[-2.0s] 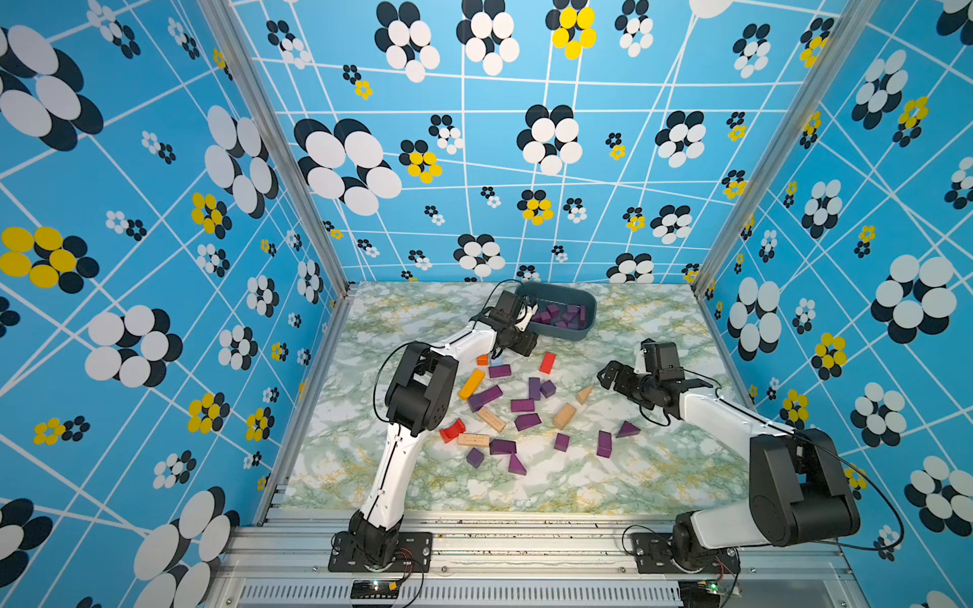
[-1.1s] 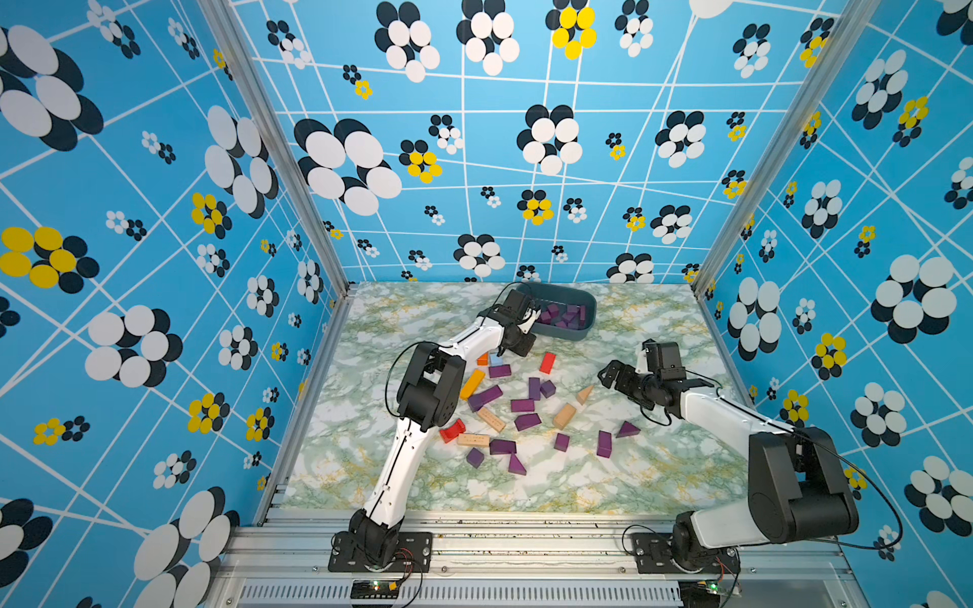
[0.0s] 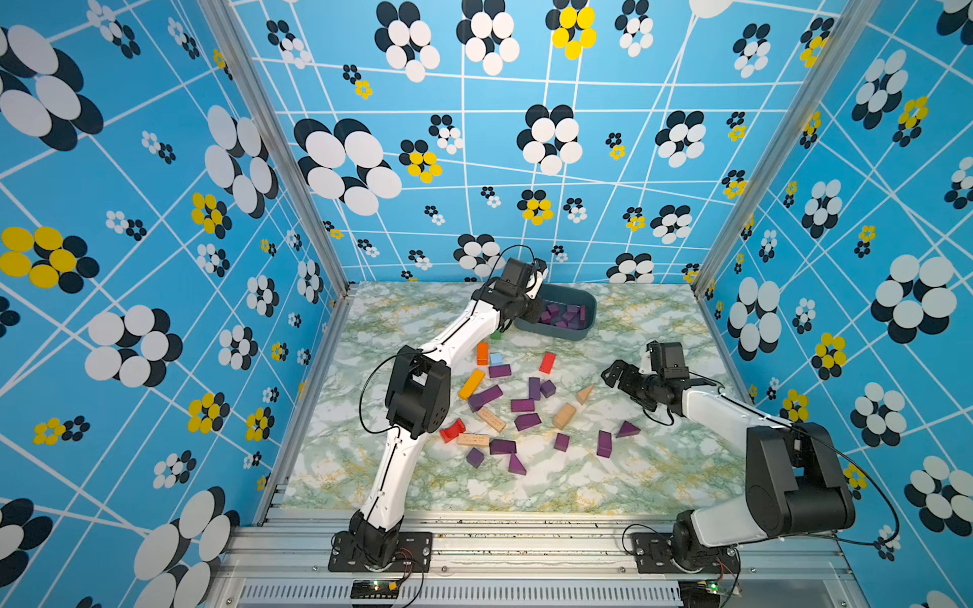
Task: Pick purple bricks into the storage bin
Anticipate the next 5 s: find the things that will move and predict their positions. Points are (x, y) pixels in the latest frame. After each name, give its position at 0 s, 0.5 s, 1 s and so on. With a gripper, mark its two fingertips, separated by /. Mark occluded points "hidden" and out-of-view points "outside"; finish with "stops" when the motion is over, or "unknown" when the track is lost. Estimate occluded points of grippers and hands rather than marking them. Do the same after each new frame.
robot's left gripper: (532, 302)/(542, 307) (513, 298)/(543, 309) (483, 293)/(520, 305) (456, 356)/(493, 367) (458, 380)/(493, 393) (459, 390)/(493, 405) stops
robot's right gripper: (603, 375)/(631, 392) (601, 369)/(626, 388) (600, 361)/(619, 382) (584, 369)/(612, 378) (581, 385)/(602, 386) (562, 390)/(582, 390) (541, 383)/(559, 381) (541, 384)/(557, 382) (544, 385)/(555, 383) (541, 375)/(551, 374) (553, 320)/(563, 322)

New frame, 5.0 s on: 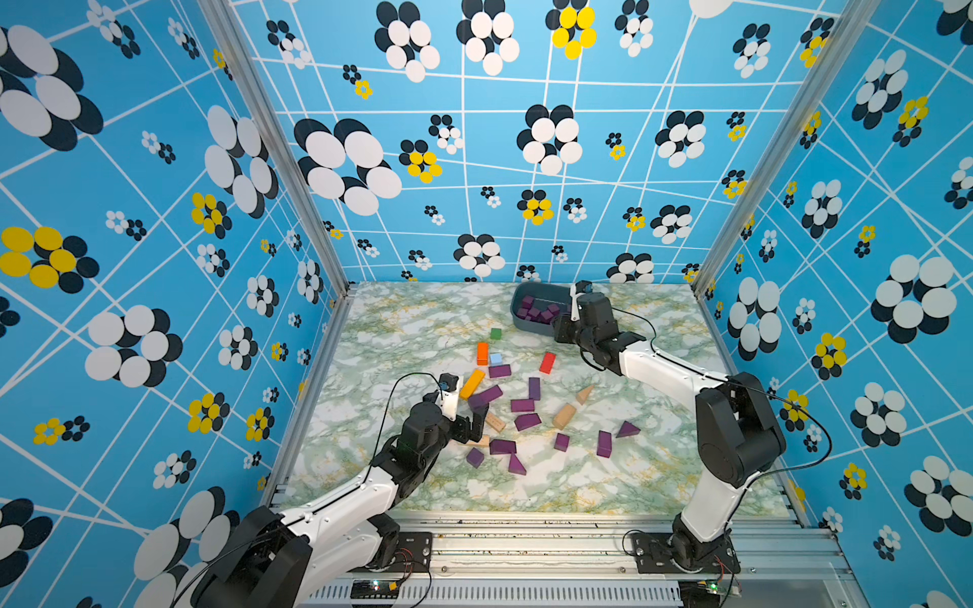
robot's right gripper: (553, 320)/(563, 322) (561, 298)/(570, 300) (560, 301)/(580, 305) (580, 327)/(603, 331) (581, 373)/(604, 376) (568, 391)/(590, 394) (549, 389)/(570, 392) (521, 380)/(541, 381) (517, 380)/(534, 380) stops

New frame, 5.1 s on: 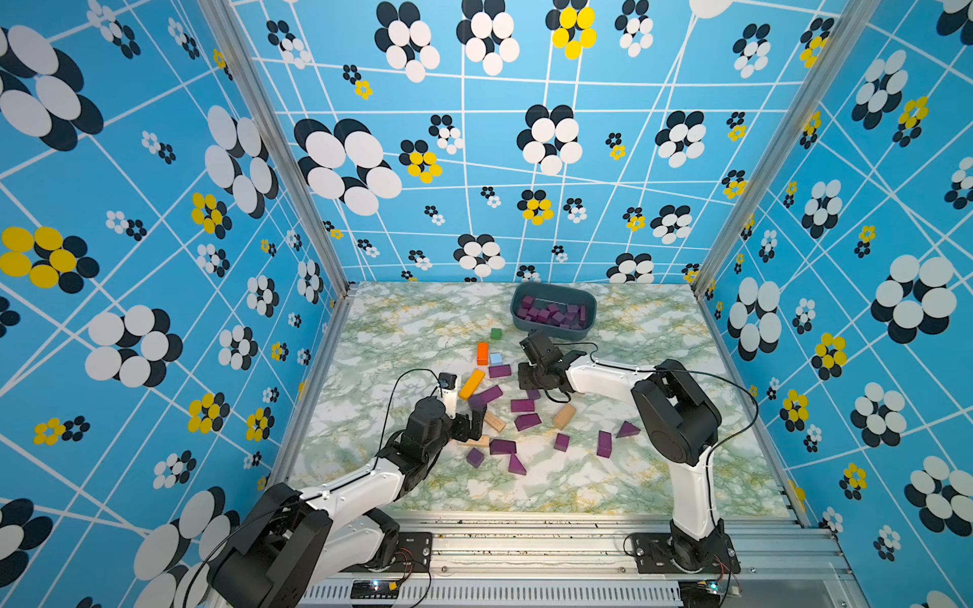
purple rectangular brick: (534, 388) (534, 388) (535, 389) (537, 389) (546, 384) (556, 350) (573, 303) stops
robot's left gripper: (451, 397)/(486, 407) (451, 397)/(486, 407) (450, 397)/(485, 406) (450, 397)/(485, 406) (450, 398)/(484, 406) (449, 397)/(484, 406) (450, 397)/(484, 406) (451, 395)/(485, 404) (460, 393)/(492, 406) (466, 378)/(498, 388) (485, 383)/(511, 390)
robot's right gripper: (520, 378)/(534, 377) (522, 379)/(535, 378) (527, 382)/(538, 381) (529, 382)/(540, 380) (537, 380)/(548, 379) (547, 344)/(557, 343) (562, 287)/(572, 288) (565, 289)/(586, 294) (592, 317)/(622, 323) (595, 360)/(628, 364) (591, 380)/(621, 385)

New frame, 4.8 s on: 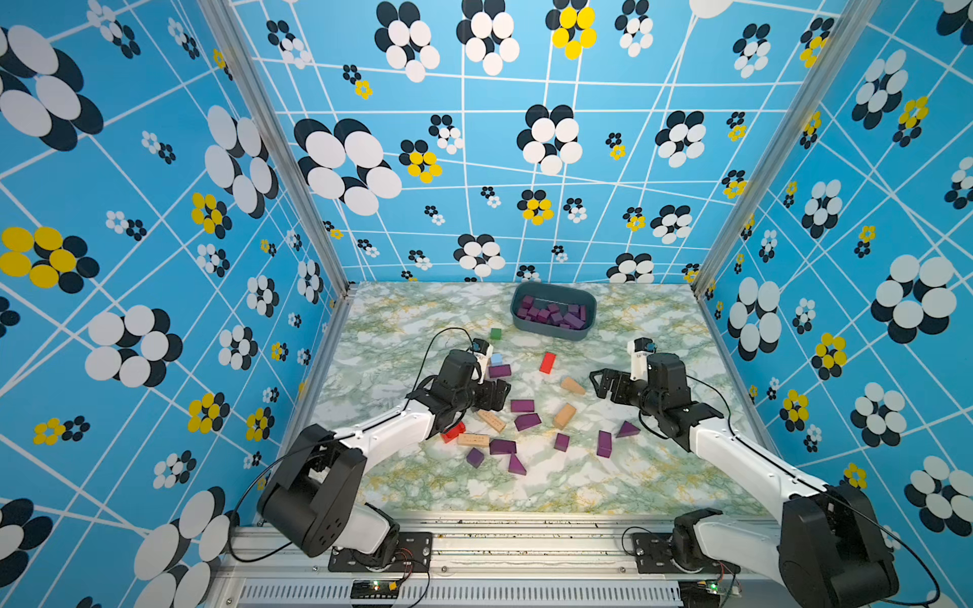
purple rectangular brick: (499, 371) hidden hidden hidden hidden hidden hidden hidden hidden hidden (556, 309)
robot's left gripper: (481, 380)/(510, 388) (484, 378)/(509, 383) (492, 372)/(519, 374) (486, 374)/(514, 376) (490, 373)/(513, 375) (494, 369)/(515, 371) (500, 366)/(521, 369) (528, 331)/(550, 335) (537, 314)/(557, 318) (528, 305)/(560, 311) (520, 311)/(555, 323)
robot's right gripper: (591, 375)/(622, 381) (591, 384)/(622, 390) (592, 384)/(623, 391) (589, 388)/(619, 396) (589, 389)/(618, 397) (589, 389)/(618, 397) (586, 387)/(614, 396) (580, 384)/(604, 394) (581, 386)/(605, 396) (584, 391)/(611, 401) (586, 393)/(613, 403)

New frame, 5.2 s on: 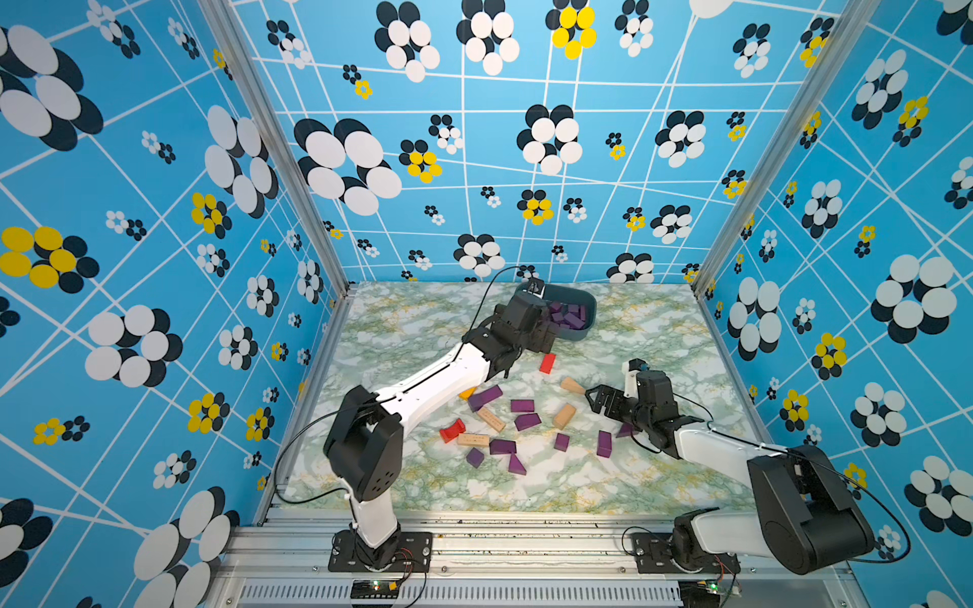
purple rectangular brick: (604, 444) (604, 444) (604, 444) (604, 444) (604, 444) (603, 442) (590, 411) (577, 350) hidden hidden (572, 313)
robot's left gripper: (513, 313)/(550, 327) (481, 373)/(520, 390) (480, 398)/(514, 419) (506, 412)/(531, 445) (508, 412)/(532, 446) (504, 409)/(530, 442) (501, 407)/(527, 438) (495, 406)/(523, 435) (492, 405)/(521, 433) (484, 403)/(515, 426) (462, 394)/(496, 404)
robot's right gripper: (587, 393)/(614, 403) (588, 391)/(616, 394) (599, 400)/(624, 400) (602, 432)/(616, 433) (597, 445)/(613, 446) (599, 448)/(613, 450) (591, 432)/(603, 433) (567, 342)/(578, 343) (563, 301)/(576, 305) (574, 311)/(597, 314) (590, 357)/(624, 360)

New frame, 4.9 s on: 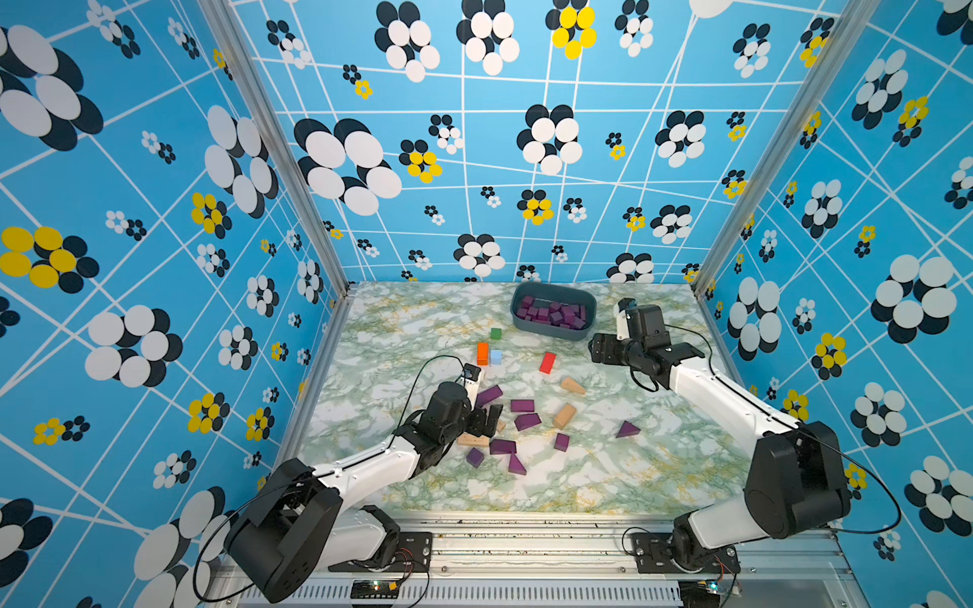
robot's left gripper: (468, 395)/(502, 408) (465, 402)/(492, 404) (462, 405)/(486, 399) (465, 403)/(486, 398) (468, 403)/(486, 400) (469, 400)/(484, 398) (476, 393)/(487, 393) (505, 338)/(517, 338) (536, 309)/(547, 309) (530, 303)/(540, 304) (516, 303)/(546, 305)
robot's right gripper: (590, 345)/(619, 347) (588, 371)/(622, 376) (587, 382)/(618, 387) (584, 388)/(614, 394) stops

